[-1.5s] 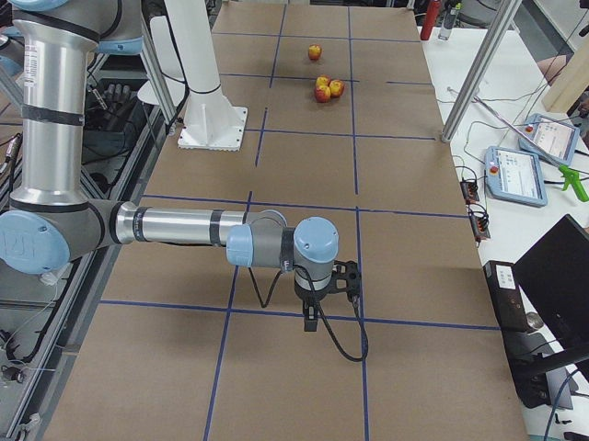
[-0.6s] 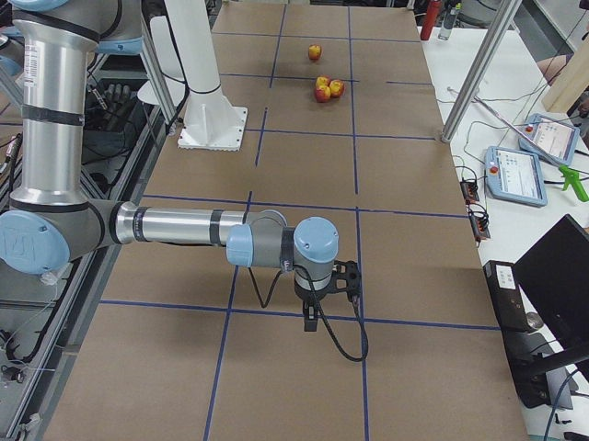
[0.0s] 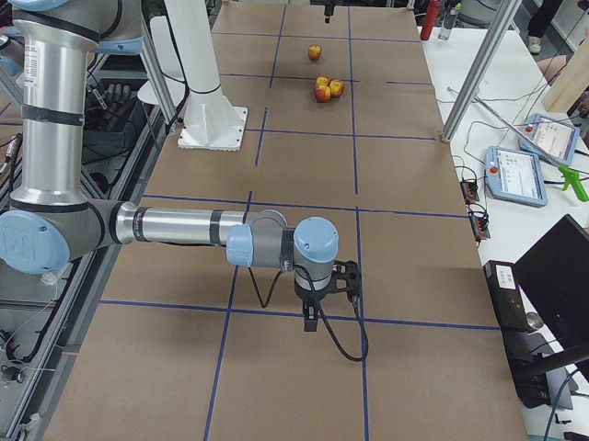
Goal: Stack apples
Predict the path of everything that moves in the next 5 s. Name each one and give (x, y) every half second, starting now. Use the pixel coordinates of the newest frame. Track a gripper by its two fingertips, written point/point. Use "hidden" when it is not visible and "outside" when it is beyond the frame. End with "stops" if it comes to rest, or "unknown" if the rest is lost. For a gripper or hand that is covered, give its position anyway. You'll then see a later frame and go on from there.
red-yellow apple: (315, 52) (315, 52) (315, 52) (315, 52) (315, 52) (315, 52) (316, 52) (319, 54) (322, 62) (326, 70) (327, 74)
robot's left gripper: (331, 22)/(327, 29) (317, 42)/(315, 48) (316, 46)/(314, 53) (316, 48)/(313, 56) (316, 51)/(313, 59) (317, 54)/(315, 62) (318, 55)/(316, 62) (327, 59)/(326, 64) (329, 70)/(330, 76) (329, 76)/(329, 83) (328, 79)/(327, 86)

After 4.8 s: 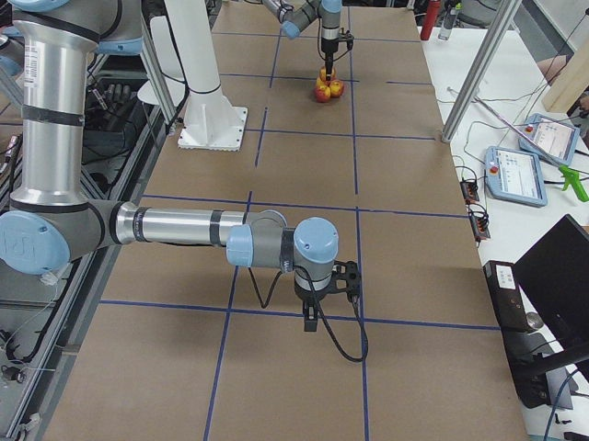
robot's left gripper: (329, 77)/(329, 84) (327, 80)/(327, 87) (327, 80)/(327, 87) (328, 80)/(328, 88) (328, 79)/(328, 88) (329, 76)/(328, 85) (330, 62)/(329, 71) (330, 42)/(328, 51) (330, 21)/(325, 29) (324, 8)/(319, 13) outside/(317, 5)

